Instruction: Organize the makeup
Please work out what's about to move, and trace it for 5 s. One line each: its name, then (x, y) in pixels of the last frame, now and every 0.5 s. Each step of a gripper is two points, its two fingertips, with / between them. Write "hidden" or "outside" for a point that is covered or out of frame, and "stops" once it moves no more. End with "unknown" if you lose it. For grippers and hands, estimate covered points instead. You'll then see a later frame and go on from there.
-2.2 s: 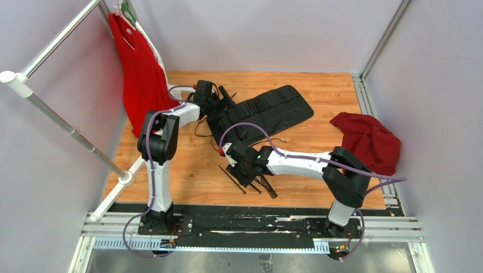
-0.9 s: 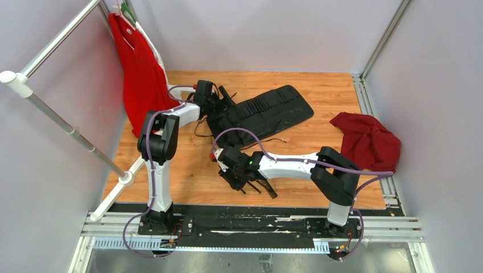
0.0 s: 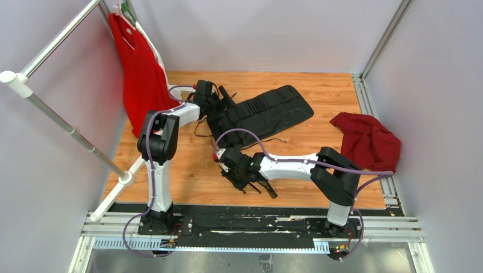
thin black makeup brush: (232, 179) (230, 182) (235, 164) (261, 121) (253, 130) (252, 131) (251, 130) stops
robot's right gripper: (237, 186)/(238, 184) (237, 186)/(237, 186) (237, 165)/(237, 165) (259, 124)/(259, 124) (250, 137)/(250, 137) (251, 139)/(251, 139) (253, 136)/(253, 136) stops

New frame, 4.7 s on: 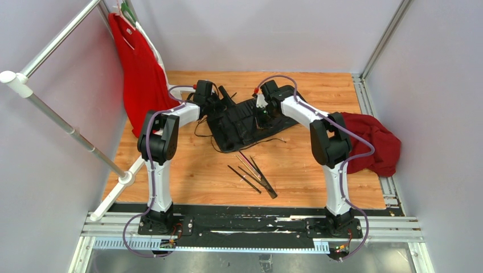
thin black makeup brush: (251, 128) (250, 127) (247, 124) (245, 122) stops
black makeup brush: (244, 179) (244, 179) (244, 179) (244, 179) (244, 179) (244, 179) (244, 179) (244, 179) (244, 180) (244, 183) (247, 168)
robot's right gripper: (252, 135)/(252, 135) (251, 134)/(251, 134) (247, 131)/(247, 131) (244, 128)/(244, 128) (239, 125)/(246, 126) (253, 133)/(260, 131) (250, 180)/(256, 174) (247, 184)/(251, 179) (249, 187)/(251, 183) (249, 185)/(249, 185) (244, 148)/(244, 148)

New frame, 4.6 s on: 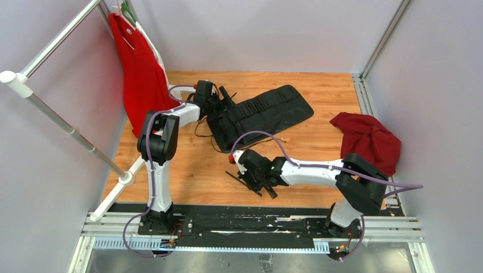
black makeup brush: (244, 184) (248, 162) (253, 141) (254, 132) (254, 131) (253, 128) (250, 123) (248, 120) stops
robot's right gripper: (250, 186)/(250, 186) (252, 130)/(252, 130) (256, 133)/(256, 133) (256, 139)/(256, 139) (258, 137)/(258, 137) (255, 133)/(255, 133) (252, 130)/(252, 130) (251, 126)/(251, 126) (248, 124)/(250, 124) (251, 127)/(258, 125) (256, 151)/(263, 146)

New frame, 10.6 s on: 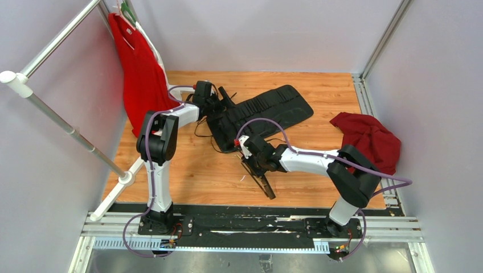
gold makeup pencil: (248, 167) (247, 168) (242, 142) (257, 119) (257, 127) (259, 133) (258, 131) (257, 128) (254, 125) (252, 122) (251, 121)
robot's right gripper: (254, 172)/(255, 171) (254, 172)/(254, 172) (249, 149)/(249, 149) (261, 124)/(261, 124) (261, 132)/(261, 132) (262, 137)/(262, 137) (262, 133)/(262, 133) (260, 131)/(260, 131) (258, 129)/(258, 129) (255, 125)/(255, 125) (252, 125)/(256, 123)

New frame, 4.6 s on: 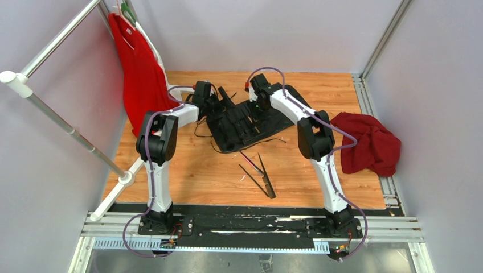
slim dark liner brush: (254, 180) (254, 180) (254, 180) (254, 180) (254, 180) (254, 180) (254, 180) (253, 181) (252, 179) (256, 149) (261, 112)
robot's right gripper: (255, 125)/(255, 125) (251, 124)/(257, 123) (258, 120)/(264, 118) (256, 156)/(261, 152) (254, 178)/(259, 174) (253, 184)/(258, 181) (254, 186)/(258, 182) (255, 186)/(257, 184) (256, 184)/(256, 184) (254, 137)/(254, 137) (263, 119)/(263, 119)

